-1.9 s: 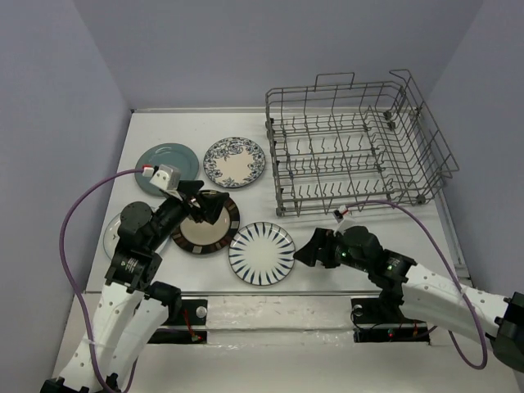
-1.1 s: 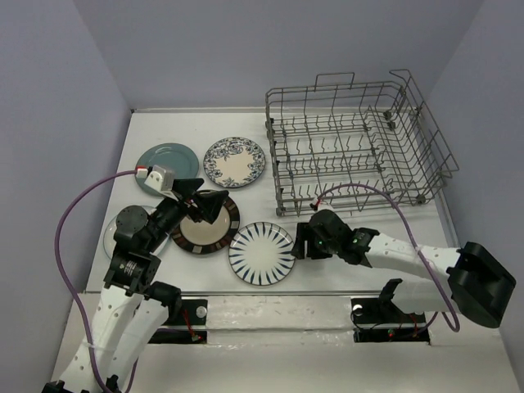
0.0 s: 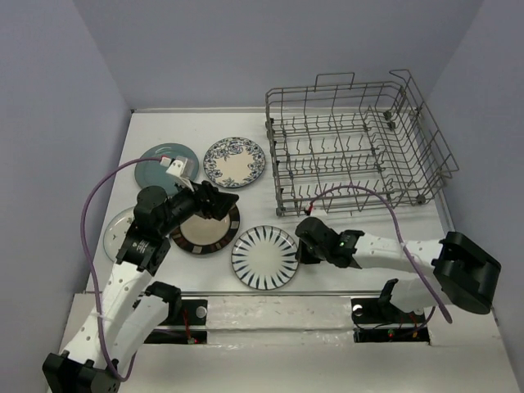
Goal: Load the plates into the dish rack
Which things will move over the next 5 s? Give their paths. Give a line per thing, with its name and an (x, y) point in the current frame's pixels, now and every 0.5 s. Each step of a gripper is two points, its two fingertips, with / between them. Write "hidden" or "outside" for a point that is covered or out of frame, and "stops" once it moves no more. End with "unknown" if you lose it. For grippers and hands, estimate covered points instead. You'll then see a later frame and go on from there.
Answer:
white plate with blue stripes: (265, 258) (281, 264) (287, 263) (289, 263) (289, 263) (290, 264) (289, 264) (289, 267) (289, 268) (287, 266) (285, 267)
robot's left gripper: (218, 188)/(238, 195) (232, 213)/(249, 218) (236, 222)/(254, 225) (246, 227)/(262, 231) (252, 243)/(269, 246) (253, 248)/(271, 251) (259, 253)/(274, 255) (261, 258)/(269, 259) (261, 262)/(261, 262) (259, 249)/(259, 249) (259, 249)/(259, 249)
robot's right gripper: (298, 256)/(298, 256) (311, 253)/(312, 253) (317, 251)/(317, 251) (317, 252)/(317, 252) (318, 251)/(318, 251) (318, 252)/(318, 252) (317, 253)/(317, 253) (317, 254)/(318, 254) (318, 257)/(319, 257) (316, 262)/(316, 262) (302, 259)/(314, 259)

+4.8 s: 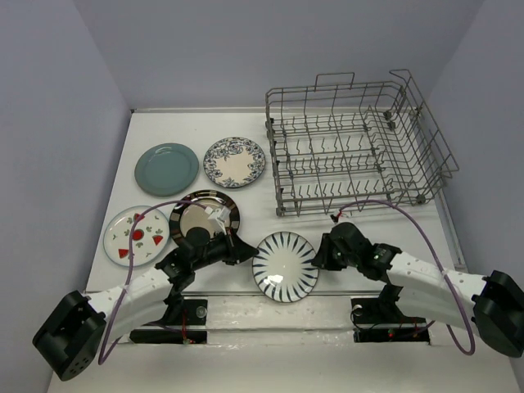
white plate with blue stripes: (286, 267) (284, 267) (277, 266) (272, 214) (330, 145) (386, 91) (377, 102) (369, 114) (368, 121) stops
robot's left gripper: (258, 249)/(258, 249) (260, 246)/(260, 246) (254, 240)/(254, 240) (241, 196)/(260, 207) (217, 197)/(242, 207) (215, 198)/(240, 210) (216, 198)/(241, 210) (216, 198)/(241, 210) (216, 197)/(241, 207) (205, 194)/(232, 197) (204, 181)/(226, 174)
robot's right gripper: (310, 263)/(314, 263) (296, 255)/(308, 253) (294, 270)/(295, 269) (293, 226)/(294, 225) (343, 116)/(346, 116) (398, 100)/(401, 100) (385, 111)/(387, 111) (382, 117)/(385, 117) (371, 115)/(394, 116) (350, 121)/(373, 125) (325, 176)/(328, 176)

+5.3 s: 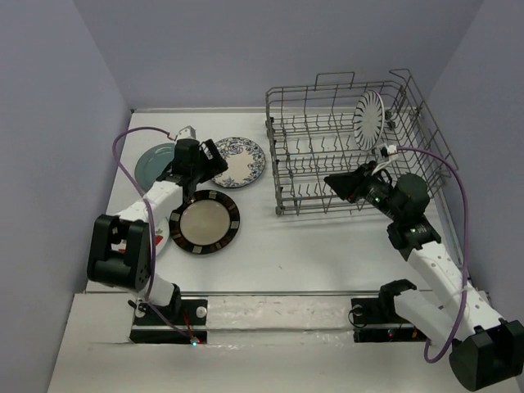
blue floral plate: (234, 162) (234, 162) (234, 162) (240, 156) (233, 156) (218, 140) (231, 139) (251, 157) (304, 124) (359, 82) (350, 108)
robot's left gripper: (205, 172)/(226, 162) (203, 175)/(221, 166) (208, 173)/(219, 167) (216, 162)/(216, 162) (207, 159)/(207, 159) (190, 145)/(190, 145) (197, 141)/(197, 141) (214, 153)/(215, 153) (203, 162)/(224, 168) (205, 179)/(229, 187) (206, 180)/(230, 189)
robot's right gripper: (324, 178)/(327, 176) (321, 183)/(325, 181) (320, 183)/(324, 181) (321, 185)/(324, 182) (313, 189)/(321, 183) (298, 177)/(308, 171) (281, 152)/(294, 148) (275, 160)/(276, 160) (316, 139)/(317, 139) (375, 90)/(377, 90) (370, 110)/(371, 109)

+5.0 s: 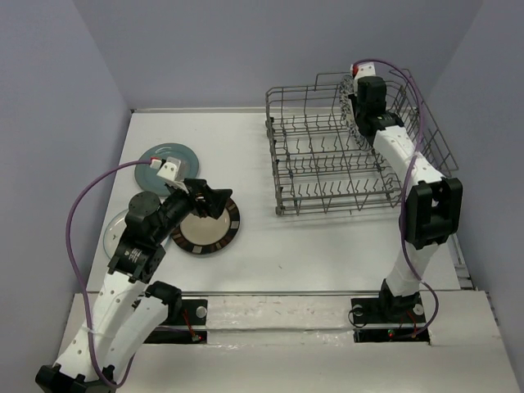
blue floral plate: (350, 107) (352, 116) stops
teal plate: (167, 170) (167, 170) (167, 170) (167, 170) (167, 170) (167, 169) (172, 165) (179, 157) (181, 160) (182, 159) (187, 150)
robot's left gripper: (206, 180)/(231, 189) (206, 180)/(231, 188) (203, 180)/(228, 183) (180, 182)/(201, 169) (139, 187)/(155, 167) (140, 190)/(154, 173) (145, 180)/(151, 172) (152, 164)/(152, 163) (155, 162)/(156, 162) (155, 155)/(155, 155) (159, 149)/(159, 148)
robot's right gripper: (370, 109)/(371, 109) (361, 114)/(376, 113) (360, 99)/(387, 101) (293, 172)/(312, 168) (293, 179)/(309, 172) (291, 179)/(306, 172) (290, 180)/(305, 174) (290, 180)/(305, 174) (282, 176)/(297, 172) (267, 175)/(282, 170) (243, 158)/(260, 152)

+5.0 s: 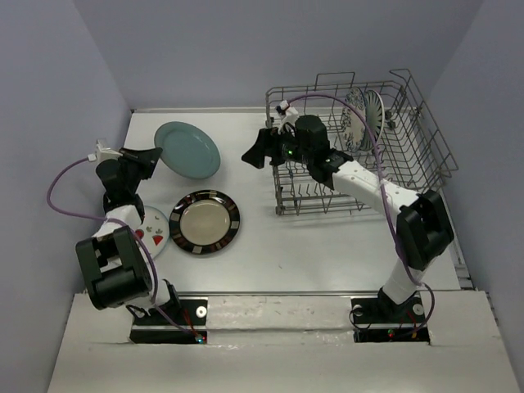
teal plate: (187, 150) (200, 138) (222, 157) (286, 122) (336, 100) (350, 103) (339, 109) (329, 117) stops
robot's left gripper: (159, 148)/(159, 147) (164, 134)/(164, 134) (187, 136)/(187, 135) (195, 144)/(199, 141) (201, 160)/(215, 165) (224, 182)/(244, 192) (219, 183)/(240, 193) (216, 182)/(238, 191) (208, 180)/(231, 186) (180, 175)/(207, 176) (175, 175)/(203, 174)
robot's right gripper: (242, 157)/(259, 152) (238, 149)/(256, 143) (244, 153)/(247, 151) (287, 136)/(287, 136) (360, 92)/(361, 92) (365, 106)/(367, 106) (354, 99)/(355, 98) (341, 107)/(342, 107) (331, 98)/(355, 97) (234, 171)/(238, 169) (216, 203)/(231, 192)

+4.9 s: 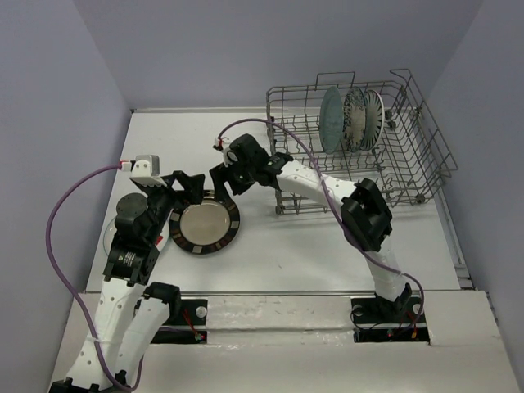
beige plate with dark rim: (205, 222) (205, 222) (203, 226) (218, 218) (221, 185) (278, 122) (313, 103) (316, 110) (326, 96) (318, 115) (317, 121)
robot's left gripper: (175, 175)/(202, 174) (177, 175)/(204, 175) (177, 175)/(205, 175) (185, 173)/(211, 175) (191, 172)/(215, 174) stops
robot's right gripper: (215, 200)/(230, 189) (220, 214)/(233, 205) (230, 209)/(230, 209) (237, 196)/(238, 196) (245, 167)/(246, 167) (300, 110)/(301, 110) (340, 79)/(341, 79) (334, 89)/(334, 89) (345, 67)/(346, 67) (331, 94)/(332, 94) (323, 101)/(342, 96)

